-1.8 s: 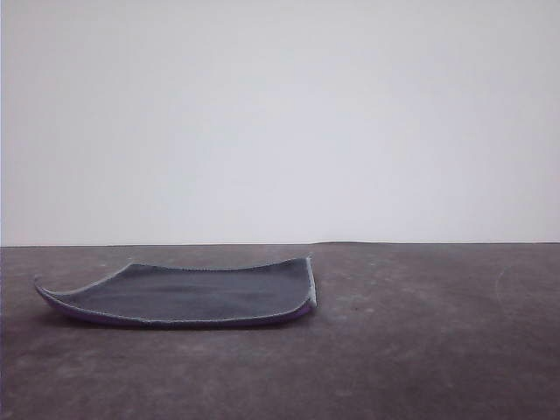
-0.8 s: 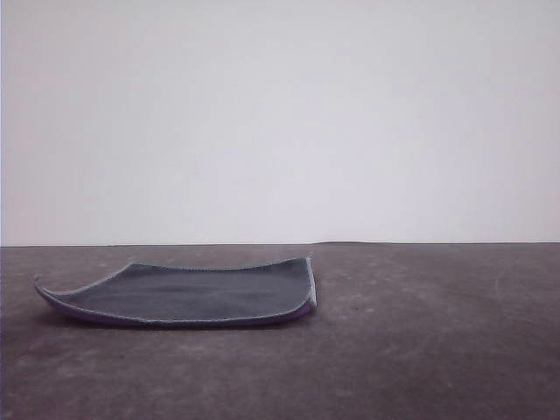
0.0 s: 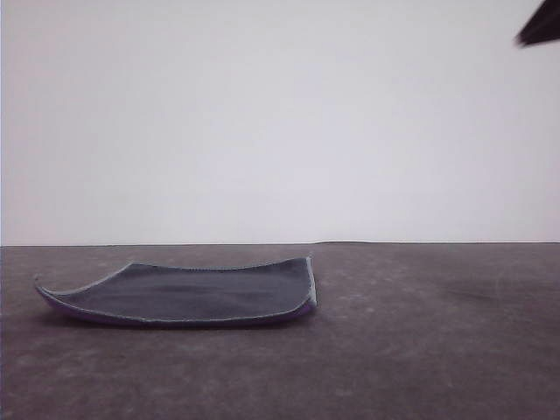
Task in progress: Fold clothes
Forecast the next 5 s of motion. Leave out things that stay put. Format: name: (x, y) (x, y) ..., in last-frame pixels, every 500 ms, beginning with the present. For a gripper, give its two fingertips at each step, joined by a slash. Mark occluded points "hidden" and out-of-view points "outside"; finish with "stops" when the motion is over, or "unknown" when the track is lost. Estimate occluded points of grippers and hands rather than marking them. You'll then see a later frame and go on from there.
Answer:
gray and purple cloth: (191, 295) (191, 295) (191, 295) (191, 295) (191, 295) (191, 295) (191, 295) (192, 294) (193, 291) (191, 285) (190, 280)
robot's left gripper: outside (42, 110)/(43, 110) (43, 160)/(46, 158) (35, 167)/(59, 153) (84, 221)/(105, 208) (112, 256)/(130, 244) (121, 273)/(138, 260) (136, 267)/(139, 266) (139, 261)/(139, 261) (124, 250)/(125, 249) (106, 239)/(107, 238)
robot's right gripper: (530, 28)/(531, 28) (440, 123)/(441, 123) (413, 155)/(426, 165) (398, 148)/(431, 175) (333, 189)/(359, 217) (288, 226)/(313, 251) (279, 241)/(303, 265) (281, 255)/(282, 256) (276, 249)/(276, 249) (268, 229)/(268, 229) (281, 246)/(281, 247)

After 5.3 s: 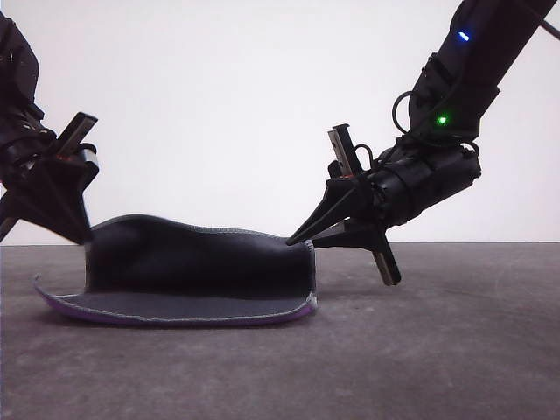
gray and purple cloth: (189, 276) (187, 282) (177, 290) (176, 291) (181, 300) (181, 300) (181, 300) (181, 300) (181, 300) (173, 298) (154, 289)
robot's left gripper: (90, 242)/(90, 241) (70, 255)/(71, 253) (58, 265)/(81, 243) (53, 258)/(78, 238) (48, 177)/(71, 158) (41, 153)/(63, 137) (35, 153)/(57, 137) stops
robot's right gripper: (285, 245)/(285, 247) (295, 242)/(296, 244) (282, 218)/(300, 259) (281, 216)/(300, 259) (294, 201)/(316, 252) (394, 102)/(427, 136) (372, 209)/(410, 245) (293, 238)/(330, 277) (280, 267)/(314, 305) (284, 288)/(285, 288) (201, 232)/(201, 232)

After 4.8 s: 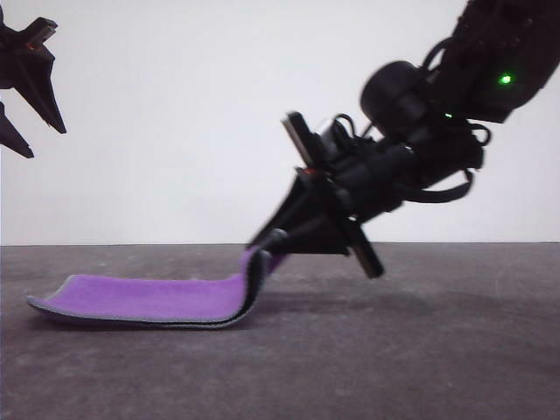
gray and purple cloth: (163, 295) (141, 281) (129, 280) (127, 292) stops
robot's left gripper: (37, 153)/(59, 137) (37, 153)/(59, 137) (37, 153)/(59, 137) (37, 153)/(58, 137) (30, 154)/(53, 136) (10, 165)/(39, 149) (27, 157)/(28, 157) (36, 157)/(37, 156) (30, 115)/(31, 115) outside outside
robot's right gripper: (244, 251)/(244, 252) (140, 223)/(140, 224) (74, 220)/(79, 228) (59, 201)/(82, 238) (246, 172)/(277, 196) (438, 112)/(470, 116) (472, 117)/(473, 117) stops

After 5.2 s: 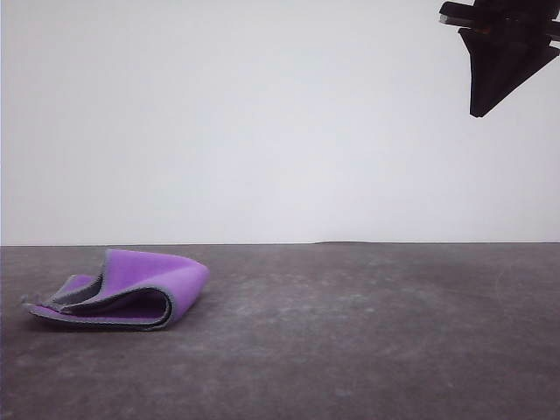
robot's right gripper: (470, 115)/(471, 115) (470, 115)/(471, 115) (470, 115)/(471, 115) (472, 108)/(473, 108) outside outside outside stops

